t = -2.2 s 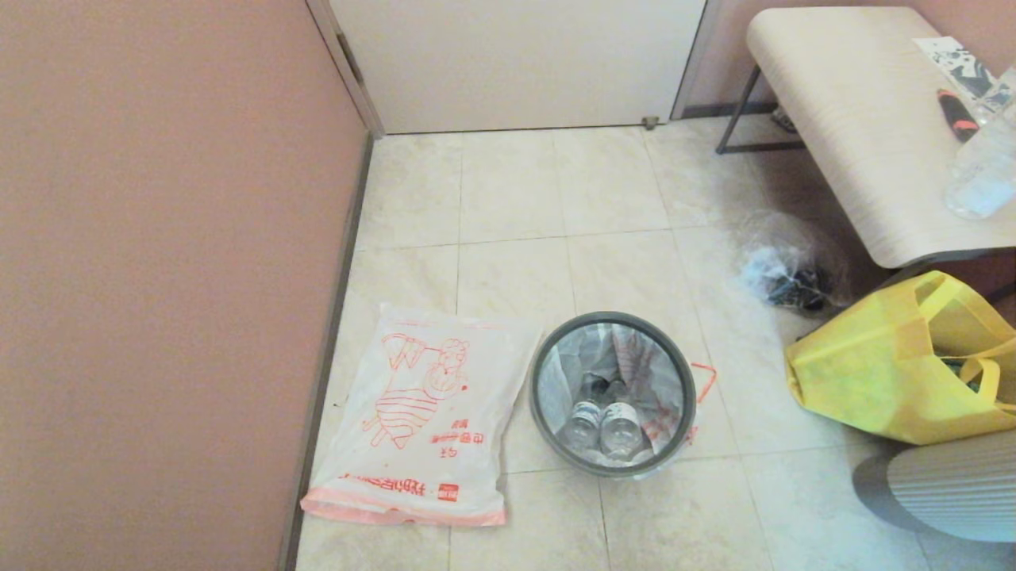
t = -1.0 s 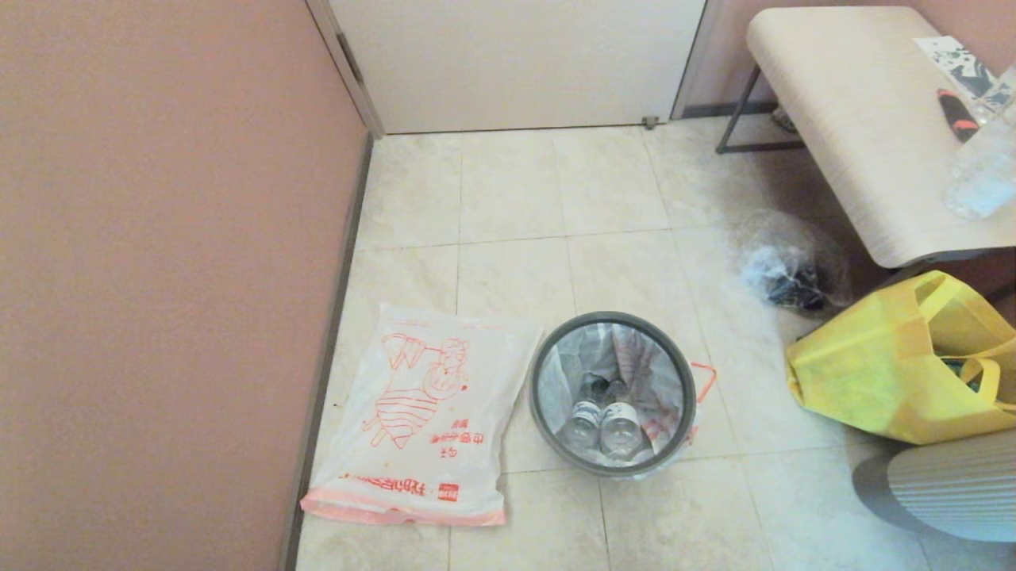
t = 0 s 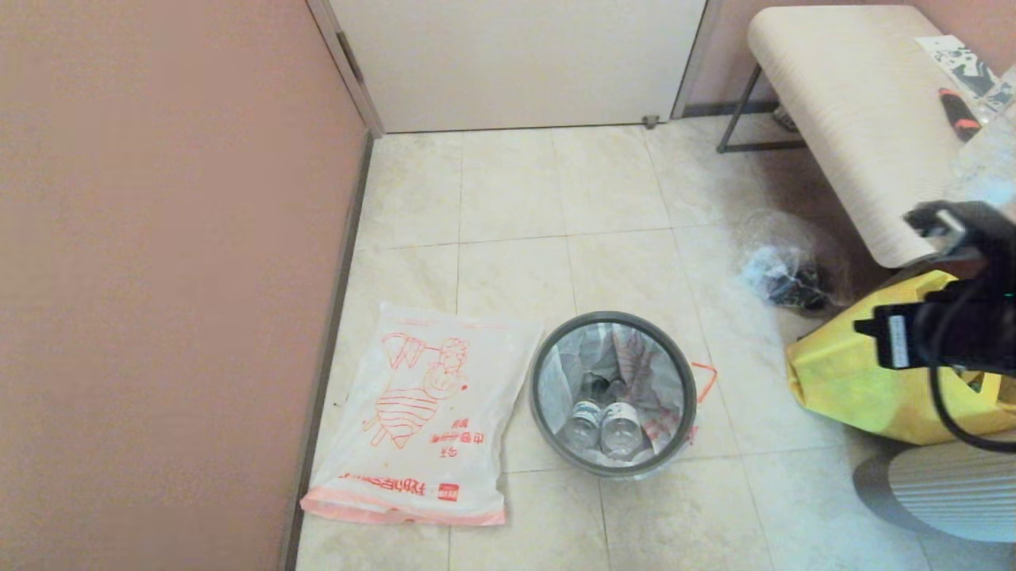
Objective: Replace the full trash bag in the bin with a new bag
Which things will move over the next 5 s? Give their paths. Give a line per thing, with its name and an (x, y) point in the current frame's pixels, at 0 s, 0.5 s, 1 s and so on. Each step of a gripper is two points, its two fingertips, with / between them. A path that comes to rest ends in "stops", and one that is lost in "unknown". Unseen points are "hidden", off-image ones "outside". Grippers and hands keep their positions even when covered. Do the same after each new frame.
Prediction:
gray bin retaining ring: (613, 393) (613, 393) (613, 393) (613, 393) (617, 391) (673, 415) (738, 443) (782, 478) (824, 514) (761, 493) (749, 500)
robot's right gripper: (857, 321)/(858, 321) (718, 344)/(719, 344) (683, 366)/(701, 363) (677, 369)/(705, 364) (692, 361)/(695, 360) (705, 360)/(708, 359) (821, 388)/(824, 388) (1000, 494)/(1004, 494) (919, 485)/(923, 484) (827, 460)/(829, 460) (813, 492)/(846, 484)

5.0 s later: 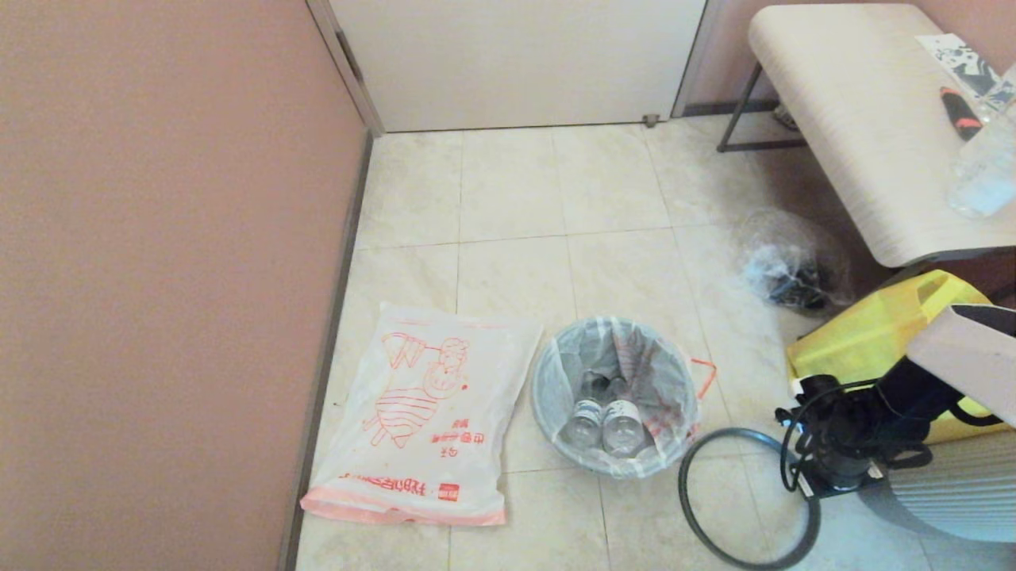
robot's right gripper: (813, 492)/(846, 484) (862, 514)/(908, 505) (868, 489)/(870, 488) (768, 413)/(776, 414) (710, 375)/(750, 379) (694, 377)/(736, 381) (715, 389)/(717, 389) (711, 382)/(712, 382) (694, 369)/(695, 369) (658, 383)/(659, 383) (636, 384)/(638, 384)

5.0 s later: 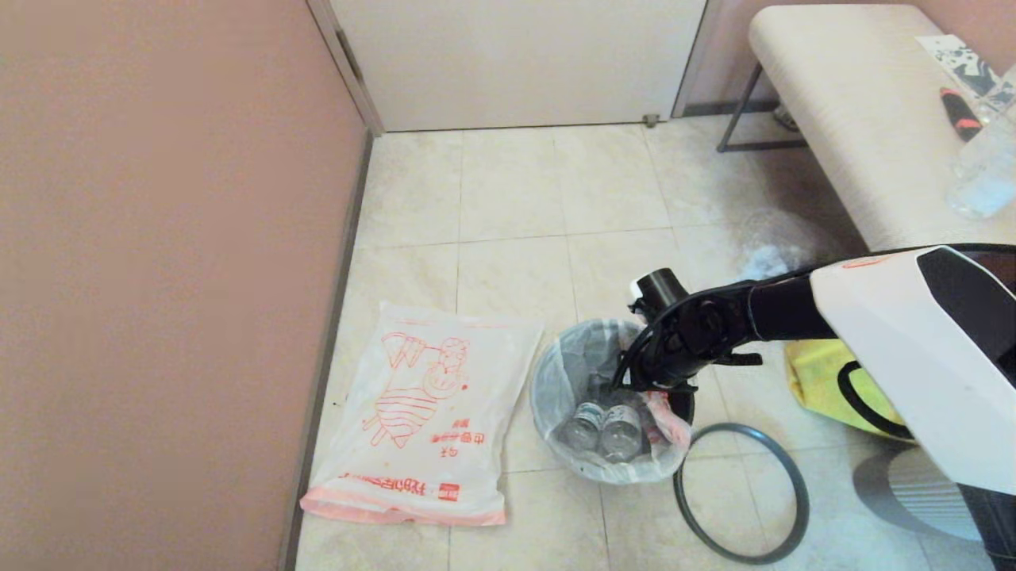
full white drawstring trash bag: (611, 401) (601, 399) (597, 401) (598, 400) (600, 393) (599, 394) (593, 396) (601, 398) (595, 394) (593, 390) (606, 391)
black round trash bin: (613, 401) (603, 399) (599, 401) (599, 400) (600, 393) (599, 394) (594, 396) (601, 398) (593, 395) (592, 391) (607, 390)
robot's right gripper: (636, 384)/(638, 384) (623, 390)/(624, 390) (630, 394)/(631, 394) (636, 368)/(637, 368) (641, 362)/(642, 362) (650, 377)/(652, 377) (643, 371)/(645, 371) (642, 393)/(643, 393) (636, 382)/(637, 382) (674, 345)/(675, 345) (664, 366)/(665, 366)

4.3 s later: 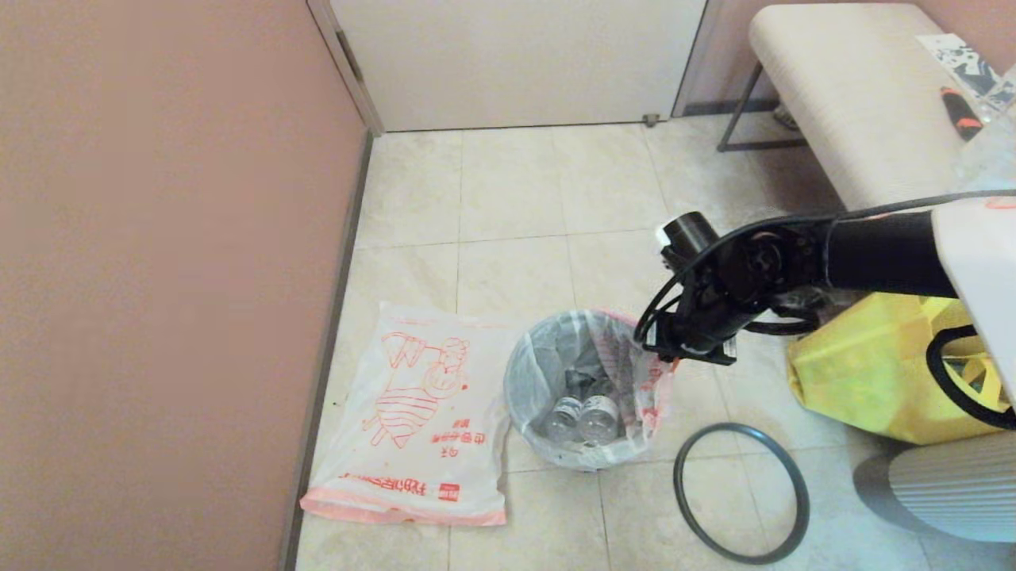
full white drawstring trash bag: (587, 390) (600, 391) (612, 391) (621, 391) (617, 387) (612, 383) (610, 363) (661, 231) (738, 174) (817, 160) (735, 249)
black round trash bin: (584, 392) (600, 391) (616, 390) (629, 388) stops
robot's right gripper: (664, 353)/(666, 353) (672, 353)/(674, 353) (647, 386)/(648, 386) (617, 408)/(618, 408) (620, 378)/(621, 378) (632, 353)/(634, 353) (640, 259)/(642, 259) outside outside outside (848, 137)/(849, 137)

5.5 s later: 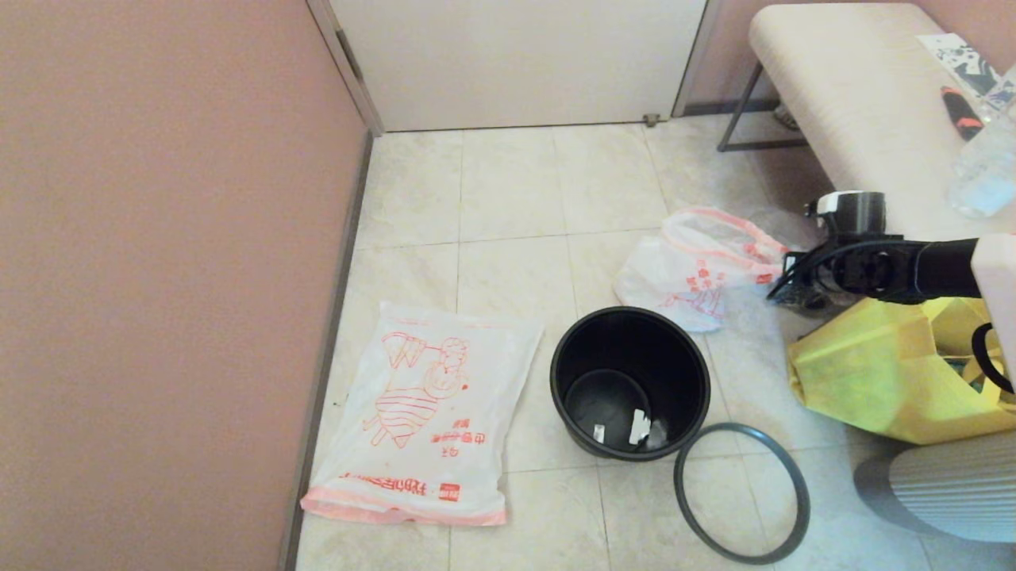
full white drawstring trash bag: (698, 270) (702, 275) (707, 292) (714, 296) (712, 283) (723, 292) (743, 316) (736, 320) (730, 325) stops
robot's right gripper: (802, 266)/(821, 267) (788, 235)/(837, 250) (784, 224)/(814, 276) (790, 177)/(808, 245) (794, 146)/(801, 230) (815, 155)/(820, 247) (843, 176)/(813, 270) (791, 259)/(763, 313) (842, 258)/(824, 303) (874, 348)/(874, 349) (885, 397)/(885, 398)

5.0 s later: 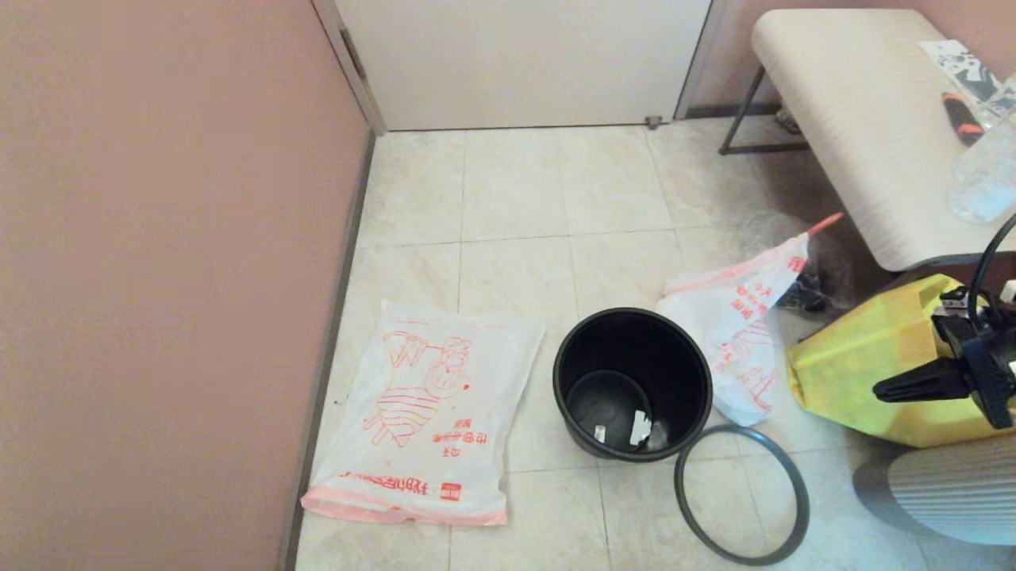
robot's right gripper: (885, 397)/(885, 398) (799, 403)/(800, 404) (759, 379)/(761, 380) (740, 343)/(741, 344) (825, 314)/(827, 314) outside outside outside outside stops

